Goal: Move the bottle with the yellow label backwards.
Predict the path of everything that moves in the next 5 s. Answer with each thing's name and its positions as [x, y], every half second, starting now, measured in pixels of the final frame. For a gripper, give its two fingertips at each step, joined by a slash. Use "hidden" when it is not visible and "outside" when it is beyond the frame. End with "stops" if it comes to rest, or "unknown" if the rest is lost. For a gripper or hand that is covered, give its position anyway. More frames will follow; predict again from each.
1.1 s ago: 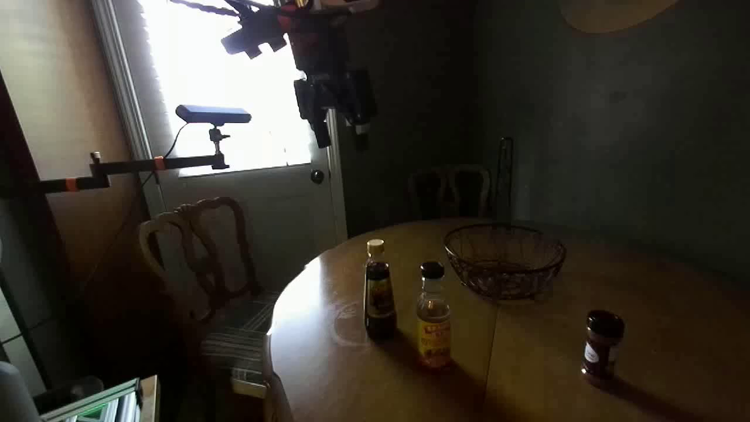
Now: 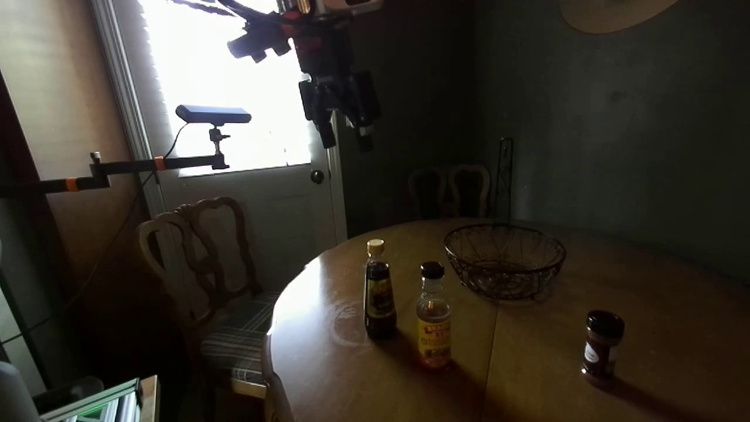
clear bottle with yellow label: [434, 321] [434, 321] [434, 321] [434, 321] [434, 321] [435, 321] [440, 318] [454, 307] [488, 265] [492, 269] [517, 275]
gripper: [368, 153]/[334, 148] [394, 202]/[369, 193] [403, 249]/[384, 237] [416, 272]/[398, 255] [427, 283]/[414, 267] [435, 288]/[426, 274] [441, 289]/[430, 272] [451, 273]/[444, 264] [495, 219]/[485, 211] [495, 231]/[485, 224] [519, 237]/[508, 230]

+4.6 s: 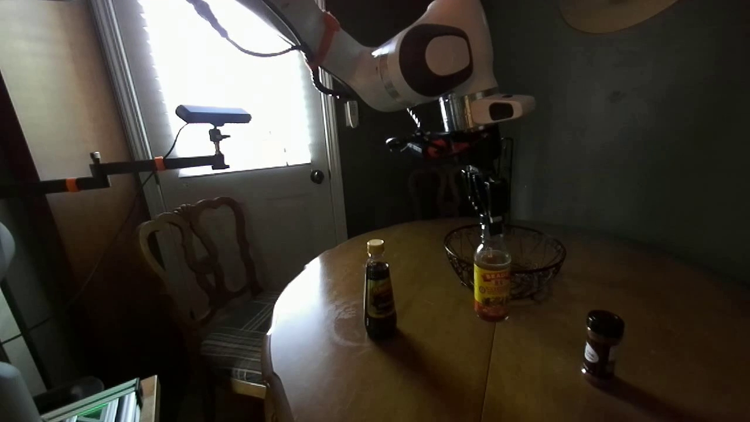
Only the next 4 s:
clear bottle with yellow label: [492, 272] [524, 276] [552, 280] [559, 288] [566, 296] stops
gripper: [497, 234]/[487, 226] [525, 238]/[514, 231] [556, 244]/[545, 236] [570, 256]/[560, 248] [573, 263]/[562, 251] [580, 242]/[560, 225] [570, 207]/[548, 190] [533, 171]/[512, 159] [459, 132]/[435, 130]

